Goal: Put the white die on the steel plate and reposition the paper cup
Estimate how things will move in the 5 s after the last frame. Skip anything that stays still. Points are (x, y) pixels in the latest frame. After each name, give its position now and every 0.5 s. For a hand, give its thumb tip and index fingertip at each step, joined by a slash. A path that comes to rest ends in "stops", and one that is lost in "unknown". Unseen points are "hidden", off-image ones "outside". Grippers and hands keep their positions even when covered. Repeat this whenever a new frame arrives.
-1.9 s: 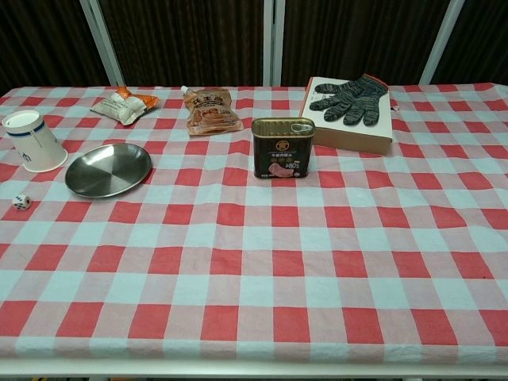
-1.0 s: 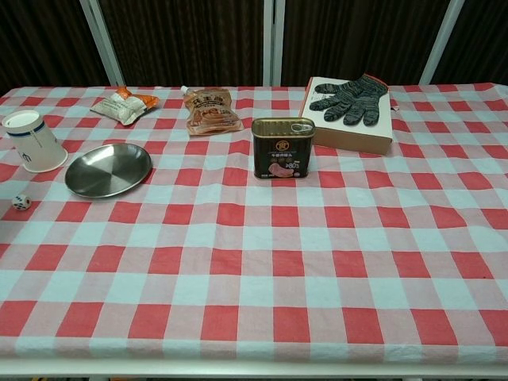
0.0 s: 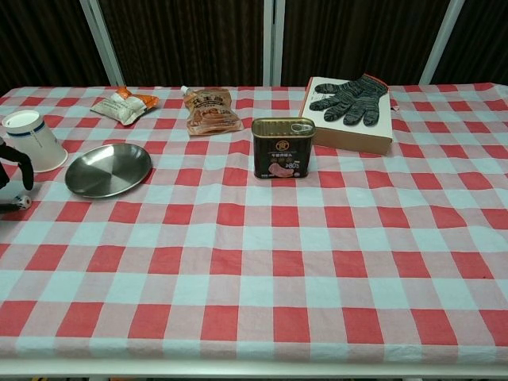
white die: (22, 202) (24, 203) (77, 173) (122, 162) (132, 161) (133, 161) (133, 161) (133, 161) hidden hidden hidden
white paper cup: (35, 142) (35, 142) (35, 142) (35, 142) (35, 142) (35, 142) (37, 141) (87, 123) (119, 143) (102, 150) (107, 156)
black five-fingered robot hand: (18, 207)/(29, 188) (22, 210)/(24, 196) (75, 180)/(77, 165) (83, 165)/(97, 129) outside (31, 144)/(28, 113) (37, 139)/(30, 113) (88, 119)/(82, 91) (121, 142)/(121, 113) (105, 148)/(103, 120) (109, 155)/(108, 126)

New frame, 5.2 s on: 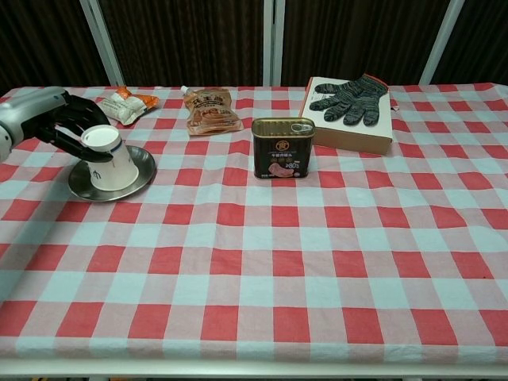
white paper cup: (110, 159) (117, 161) (100, 154) (87, 147) (95, 151) (107, 160) (98, 152) (77, 138) (54, 129) (60, 130) (60, 130)
round steel plate: (112, 173) (114, 173) (103, 167) (101, 164) (110, 169) (109, 174) (101, 171) stops
black five-fingered robot hand: (111, 157)/(110, 129) (118, 160)/(117, 131) (101, 153)/(97, 124) (89, 145)/(84, 117) (97, 149)/(94, 121) (107, 159)/(105, 130) (99, 150)/(96, 121) (78, 135)/(73, 107) (57, 126)/(50, 100) (33, 108)/(16, 82) outside

